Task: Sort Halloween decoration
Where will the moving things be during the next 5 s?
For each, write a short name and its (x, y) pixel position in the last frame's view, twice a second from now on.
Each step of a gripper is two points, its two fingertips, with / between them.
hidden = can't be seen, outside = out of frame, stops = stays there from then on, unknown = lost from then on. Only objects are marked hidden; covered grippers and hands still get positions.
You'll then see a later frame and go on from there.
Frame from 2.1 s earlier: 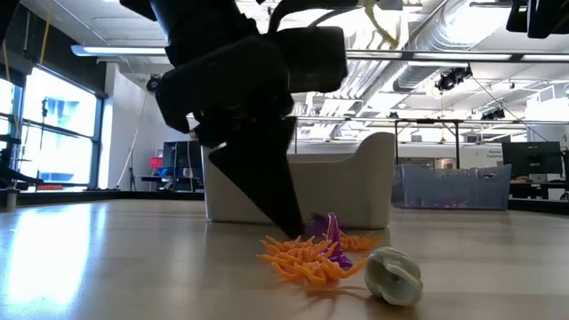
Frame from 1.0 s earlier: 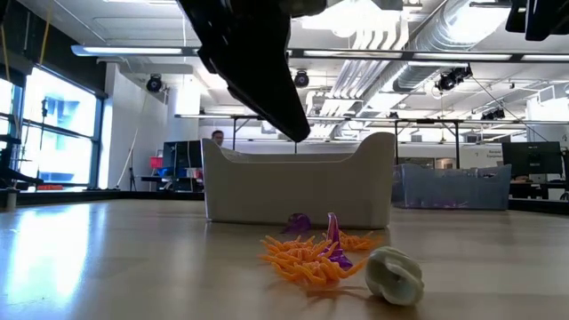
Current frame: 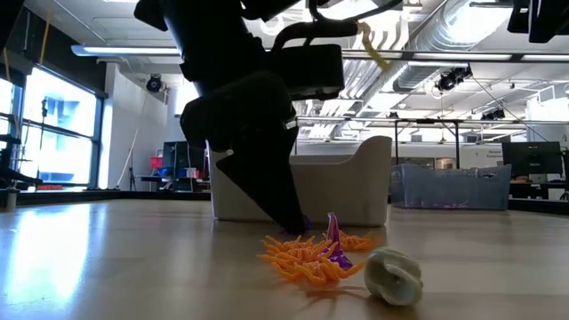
small purple witch hat: (297, 224) (297, 226) (289, 222) (289, 192) (313, 129) hidden hidden hidden hidden hidden hidden
robot's left gripper: (296, 227)/(297, 236) (289, 234)/(289, 235) (279, 224)/(279, 224) (281, 196)/(281, 196) (311, 108)/(311, 108) outside outside outside outside outside outside
robot's right gripper: (554, 24)/(545, 43) (554, 25)/(545, 44) (554, 25)/(546, 44) (554, 26)/(546, 45) (531, 32)/(525, 49) outside/(430, 10) outside outside outside outside outside

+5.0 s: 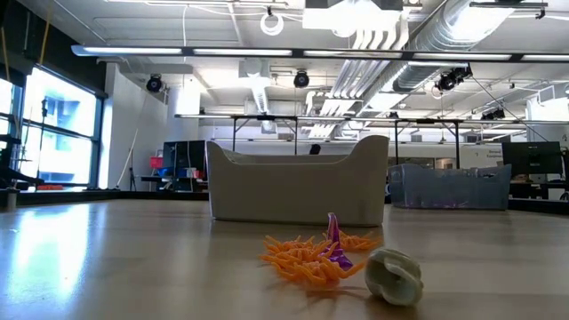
small purple witch hat: hidden hidden hidden hidden hidden hidden hidden (436, 62) (445, 130) (449, 151) hidden
robot's right gripper: outside outside outside outside outside outside outside (444, 60)/(444, 60) (451, 130)/(451, 130) (444, 150)/(449, 151) (428, 116)/(438, 122)

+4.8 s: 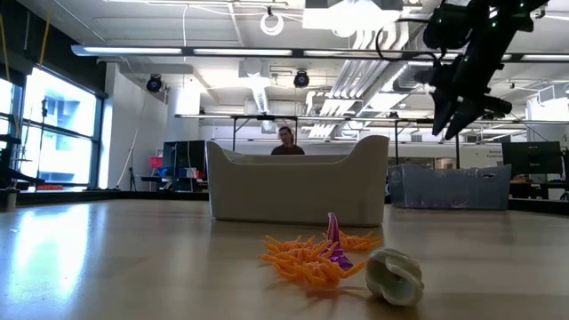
shiny purple witch hat: (333, 246) (333, 246) (333, 246) (333, 246) (333, 246) (333, 246) (333, 246) (333, 246) (334, 247) (334, 248) (311, 245)
orange plastic spider: (352, 242) (352, 242) (352, 242) (352, 242) (352, 242) (352, 242) (352, 242) (352, 242) (352, 240) (354, 238) (373, 195)
orange plastic spider: (292, 249) (292, 249) (292, 249) (292, 249) (292, 249) (292, 249) (292, 249) (292, 249) (289, 250) (286, 252) (271, 250)
orange plastic spider: (297, 261) (297, 261) (297, 261) (297, 261) (297, 261) (297, 261) (297, 261) (297, 261) (294, 262) (291, 264) (272, 265)
robot's left gripper: outside outside (237, 19)/(240, 16) (193, 30)/(190, 28) (247, 53)/(244, 42) (270, 146)/(278, 130) (321, 222)/(336, 211) (327, 248)/(340, 240) (323, 257)/(326, 254) (325, 255)/(325, 255) (340, 204)/(340, 204)
robot's right gripper: (435, 139)/(447, 143) (444, 50)/(449, 64) (492, 7)/(493, 31) (458, 121)/(458, 145) (526, 120)/(521, 140) outside outside/(567, 87) outside outside outside outside

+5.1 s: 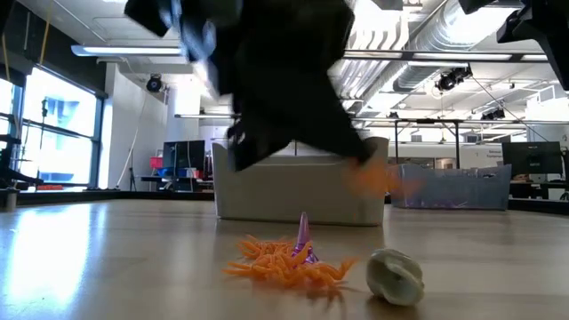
orange plastic spider: (379, 180) (343, 100) hidden hidden hidden hidden hidden hidden hidden hidden hidden
robot's left gripper: (355, 173)/(355, 173) (337, 95)/(337, 95) outside outside outside outside outside outside outside outside outside
robot's right gripper: outside outside outside outside outside/(551, 81) (509, 74)/(503, 86) (469, 69)/(469, 83) (403, 73)/(406, 86) (401, 71)/(405, 84) (396, 75)/(400, 87) (402, 74)/(405, 87)

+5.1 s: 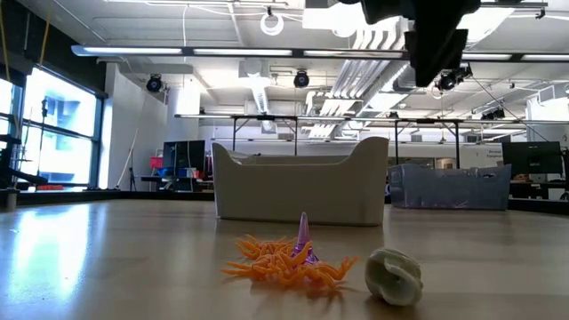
robot's left gripper: outside outside outside outside (228, 162)/(220, 156) (255, 225)/(248, 222) (285, 243)/(280, 246) (267, 284)/(261, 289) (262, 287)/(262, 287) (269, 246)/(269, 246) (274, 78)/(274, 78)
robot's right gripper: (416, 74)/(417, 87) (495, 69)/(491, 83) outside outside outside outside outside outside outside outside outside

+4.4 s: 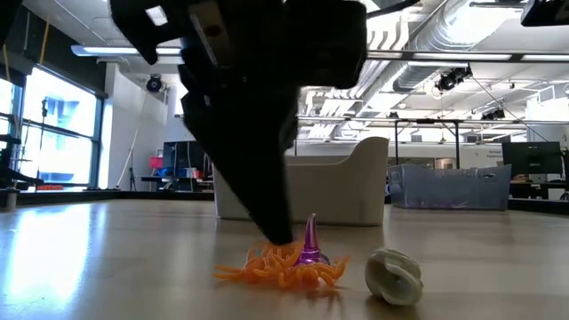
orange plastic spider: (276, 252) (262, 248) (248, 244) (240, 241) (240, 241) (238, 240) (226, 233) (215, 227) (222, 128) (232, 31) hidden
robot's left gripper: (282, 250)/(282, 250) (261, 128)/(261, 128) (269, 56)/(269, 56) (255, 147)/(252, 140) (263, 219)/(254, 222) (247, 256)/(235, 270) (239, 266)/(239, 266) (234, 242)/(234, 242) (234, 156)/(234, 156) outside outside

